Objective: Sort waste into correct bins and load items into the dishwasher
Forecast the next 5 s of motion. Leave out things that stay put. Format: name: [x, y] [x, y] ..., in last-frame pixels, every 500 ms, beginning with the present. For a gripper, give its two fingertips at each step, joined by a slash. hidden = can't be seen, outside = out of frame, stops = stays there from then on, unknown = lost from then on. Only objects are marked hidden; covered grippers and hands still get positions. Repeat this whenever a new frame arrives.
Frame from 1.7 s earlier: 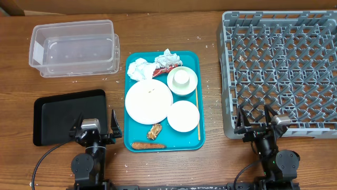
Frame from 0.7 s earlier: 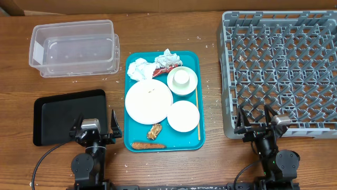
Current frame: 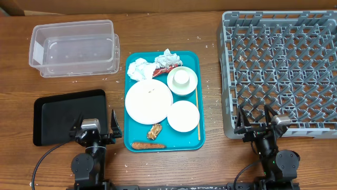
robot's left gripper: [83, 114]/[112, 111] [83, 114]/[112, 111] [83, 114]/[112, 111] [83, 114]/[112, 111] [95, 102]/[126, 111] [99, 75]/[130, 90] [122, 31]/[141, 42] [123, 43]/[150, 47] [130, 56]/[154, 59] [138, 62]/[161, 70] [140, 63]/[159, 68]

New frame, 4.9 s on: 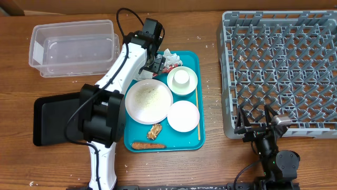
crumpled white napkin: [141, 70] [141, 70] [142, 71] [142, 71] [142, 71] [143, 67] [144, 60] hidden [77, 55] stops
robot's left gripper: [138, 62]/[157, 68] [143, 66]/[159, 71] [145, 64]/[153, 67] [143, 65]/[155, 68] [146, 70]/[152, 71] [147, 63]/[147, 63] [138, 38]/[138, 38] [89, 19]/[90, 19] [76, 34]/[99, 26] [140, 33]/[159, 35] [160, 58]/[174, 58]

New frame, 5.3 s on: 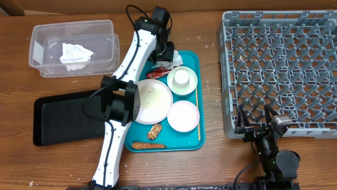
crumpled white napkin: [168, 58] [168, 58] [168, 58] [168, 58] [168, 60] [157, 51] [136, 34] [116, 44] [101, 52] hidden [101, 52]
red wrapper: [160, 72] [160, 72] [160, 72] [160, 72] [158, 73] [153, 71] [145, 65] stops
robot's left gripper: [159, 59]/[171, 59] [156, 62]/[169, 62] [156, 61]/[167, 61] [156, 61]/[167, 60] [158, 65]/[164, 65] [160, 62]/[160, 62] [114, 26]/[115, 26] [67, 32]/[75, 28] [79, 40]/[102, 28] [136, 52]/[161, 50] [136, 64]/[156, 63]

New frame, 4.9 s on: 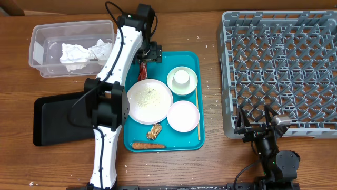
red wrapper: [143, 65] [142, 67] [115, 54] [86, 41] [83, 47] stops
robot's left gripper: [136, 62]/[158, 61] [146, 64]/[149, 64] [135, 35]/[135, 35] [60, 29]/[83, 20] [99, 40]/[121, 32] [144, 53]/[169, 55] [73, 45]/[99, 32] [52, 49]/[75, 30] stops
robot's right gripper: [239, 109]/[265, 105] [239, 109]/[265, 105] [239, 109]/[265, 105] [239, 109]/[265, 105] [239, 109]/[265, 105] [239, 109]/[265, 105] [239, 109]/[265, 105] [244, 107]/[271, 98] [260, 130]/[286, 107] [230, 60]/[254, 45] [174, 72]/[196, 62]

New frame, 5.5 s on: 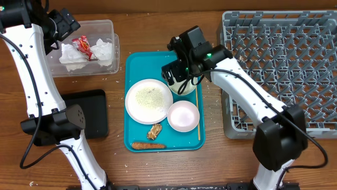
white cup: [181, 79] [181, 79] [211, 68] [260, 49] [315, 39] [327, 56] [324, 69] stops
pale green-white bowl: [182, 81] [182, 81] [182, 81] [183, 81] [183, 81] [183, 81] [183, 81] [183, 81] [183, 81] [188, 73] [200, 53]
robot's right gripper: [164, 77]/[185, 67] [172, 78]/[193, 74] [176, 82]/[192, 81] [195, 49]/[212, 50] [324, 28]/outside [328, 43]/outside [254, 33]/[279, 43] [174, 62]/[197, 61] [159, 80]/[177, 80] [168, 80]/[173, 81] [175, 55]/[175, 55]

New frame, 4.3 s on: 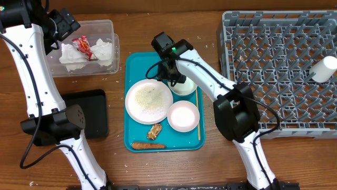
pale green-white bowl: [183, 81] [195, 61] [217, 40] [253, 28] [260, 34] [269, 40] stops
robot's right gripper: [164, 79]/[176, 80] [171, 73]/[171, 73] [219, 24]/[219, 24] [251, 21]/[251, 21] [266, 26]/[267, 27] [291, 33]/[296, 40] [297, 15]/[307, 21] [269, 32]/[269, 32] [271, 39]/[271, 39] [277, 45]/[277, 45] [275, 33]/[275, 33]

